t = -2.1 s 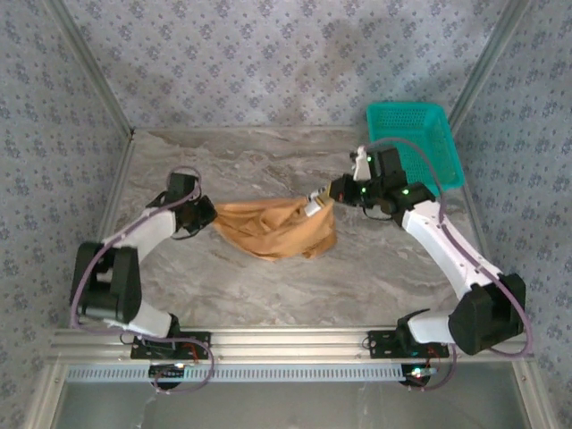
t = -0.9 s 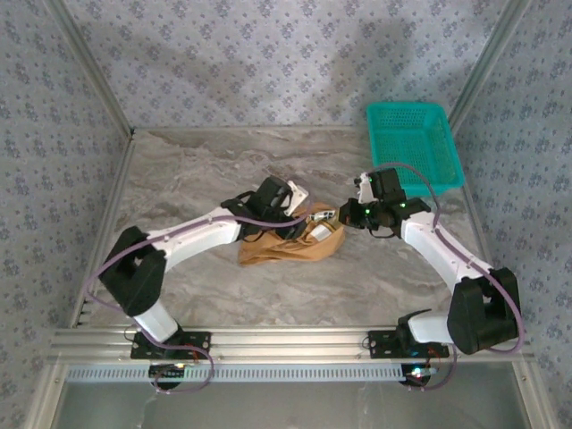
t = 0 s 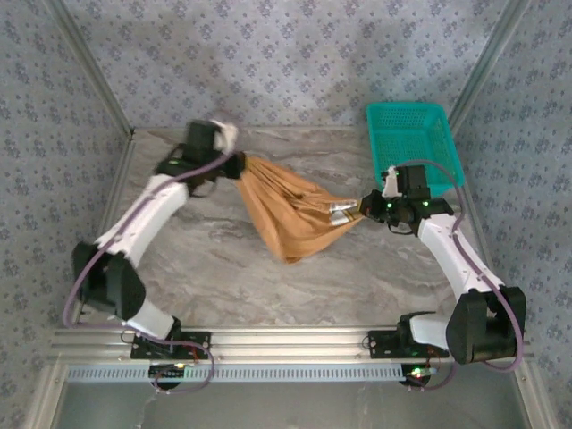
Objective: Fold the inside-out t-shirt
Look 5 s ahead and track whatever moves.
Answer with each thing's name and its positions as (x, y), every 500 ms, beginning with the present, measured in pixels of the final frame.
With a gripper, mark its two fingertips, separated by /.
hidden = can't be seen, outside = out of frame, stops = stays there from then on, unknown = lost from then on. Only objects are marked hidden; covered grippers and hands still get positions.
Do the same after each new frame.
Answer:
orange t-shirt: (293, 209) (295, 222) (295, 222) (296, 221) (297, 220) (296, 219) (294, 216) (292, 215) (293, 220) stops
robot's left gripper: (245, 162)/(245, 162) (237, 212)/(238, 212) (281, 214)/(294, 231) (290, 223)/(292, 228) (287, 201)/(294, 215) (293, 206)/(302, 226) (289, 208)/(289, 208) (290, 193)/(291, 194) (291, 203)/(291, 203) (247, 138)/(247, 138) (251, 181)/(251, 181)
robot's right gripper: (361, 208)/(361, 208) (358, 218)/(358, 218) (350, 219)/(350, 219) (352, 218)/(352, 218) (354, 217)/(354, 217) (355, 216)/(355, 216) (356, 216)/(356, 216) (355, 213)/(355, 213) (356, 213)/(356, 213) (352, 189)/(352, 189) (356, 180)/(357, 180)

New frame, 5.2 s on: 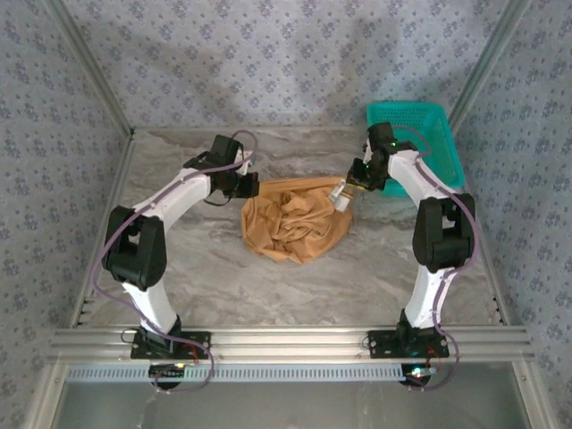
orange t-shirt: (296, 217) (293, 221) (290, 220) (287, 219) (285, 217) (286, 217) (287, 217) (287, 218) (286, 217) (283, 215) (282, 203)
robot's left gripper: (256, 190)/(256, 190) (254, 190)/(254, 190) (254, 192)/(254, 192) (238, 187)/(238, 187) (235, 186)/(239, 185) (269, 200)/(289, 209) (288, 195)/(310, 202) (288, 182)/(288, 182) (282, 181)/(282, 181) (278, 182)/(278, 182) (247, 175)/(247, 174)
robot's right gripper: (351, 182)/(358, 184) (310, 208)/(328, 209) (295, 216)/(312, 217) (305, 187)/(305, 187) (316, 157)/(316, 157) (304, 171)/(304, 171) (307, 163)/(307, 163) (323, 166)/(323, 166) (318, 174)/(330, 178) (293, 211)/(309, 212) (308, 193)/(309, 193)

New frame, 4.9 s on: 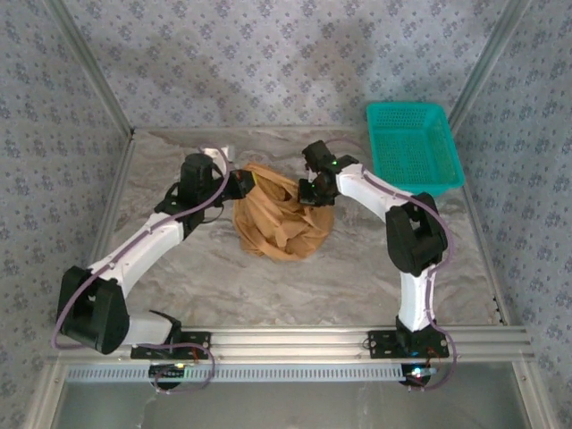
orange t-shirt: (281, 214) (285, 161) (259, 162) (282, 216) (284, 222) (283, 224) (276, 227) (273, 224) (288, 227) stops
robot's left gripper: (254, 176)/(254, 176) (213, 126)/(214, 125) (186, 95)/(186, 95) (274, 138)/(277, 137) (242, 174)/(261, 174) (243, 234)/(262, 233) (223, 243)/(237, 238) (211, 235)/(217, 232) (209, 230)/(211, 229) (275, 215)/(291, 219) (298, 226)/(307, 230)
robot's right gripper: (305, 203)/(305, 203) (336, 108)/(336, 108) (331, 138)/(331, 138) (352, 212)/(352, 212) (353, 211)/(370, 221) (293, 205)/(312, 202) (295, 210)/(308, 206) (317, 201)/(317, 201) (372, 234)/(372, 234) (351, 215)/(365, 220) (354, 217)/(367, 221)

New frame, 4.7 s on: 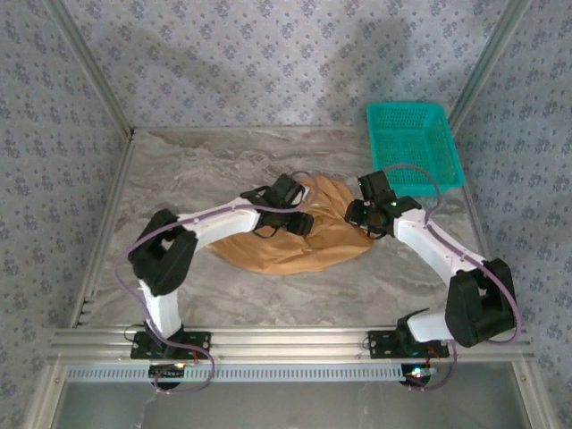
robot's left gripper: (292, 219)/(307, 225) (299, 229)/(299, 229) (300, 207)/(300, 207) (282, 217)/(282, 217) (275, 247)/(275, 247) (272, 236)/(272, 236) (268, 229)/(268, 229) (271, 241)/(271, 241) (276, 244)/(276, 244) (275, 244)/(275, 244) (277, 237)/(277, 237)
robot's right gripper: (352, 216)/(365, 221) (350, 217)/(361, 221) (316, 224)/(327, 227) (318, 217)/(318, 217) (319, 228)/(319, 228) (285, 237)/(285, 237) (284, 238)/(308, 242) (308, 203)/(334, 213) (307, 217)/(321, 220) (299, 224)/(302, 224) (319, 225)/(319, 225)

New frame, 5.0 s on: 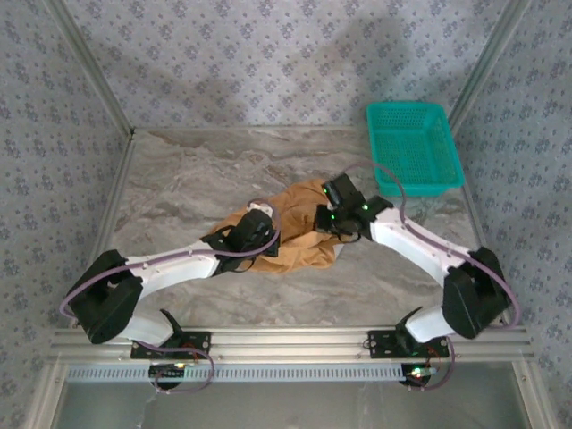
robot's left gripper: (277, 237)/(277, 237) (277, 237)/(288, 240) (303, 244)/(311, 252) (307, 243)/(314, 249) (313, 225)/(313, 225) (305, 222)/(305, 222) (296, 207)/(301, 207) (303, 245)/(315, 256) (304, 237)/(304, 237) (290, 192)/(290, 192) (299, 202)/(299, 202)
robot's right gripper: (319, 224)/(319, 224) (329, 260)/(329, 260) (330, 248)/(330, 248) (331, 247)/(331, 247) (333, 247)/(333, 247) (336, 225)/(336, 225) (336, 230)/(336, 230) (337, 224)/(337, 224) (339, 225)/(339, 225) (338, 228)/(339, 228) (320, 215)/(333, 217)

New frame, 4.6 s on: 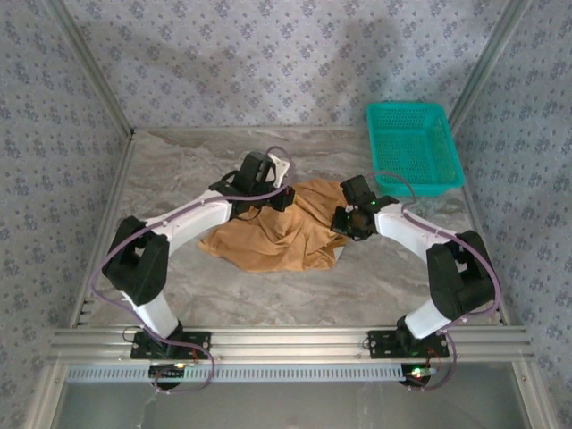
robot's left gripper: (293, 195)/(293, 195) (300, 203)/(300, 203) (298, 205)/(298, 205) (307, 189)/(307, 189) (312, 196)/(312, 196) (312, 195)/(312, 195) (310, 195)/(310, 195) (302, 192)/(302, 192) (299, 187)/(299, 187) (304, 215)/(312, 219) (314, 213)/(322, 219)
robot's right gripper: (339, 228)/(339, 228) (314, 214)/(327, 215) (318, 201)/(318, 201) (336, 191)/(336, 191) (338, 198)/(339, 198) (325, 207)/(328, 207) (313, 208)/(322, 211) (319, 195)/(319, 195) (329, 204)/(329, 204) (329, 220)/(329, 220) (329, 218)/(329, 218)

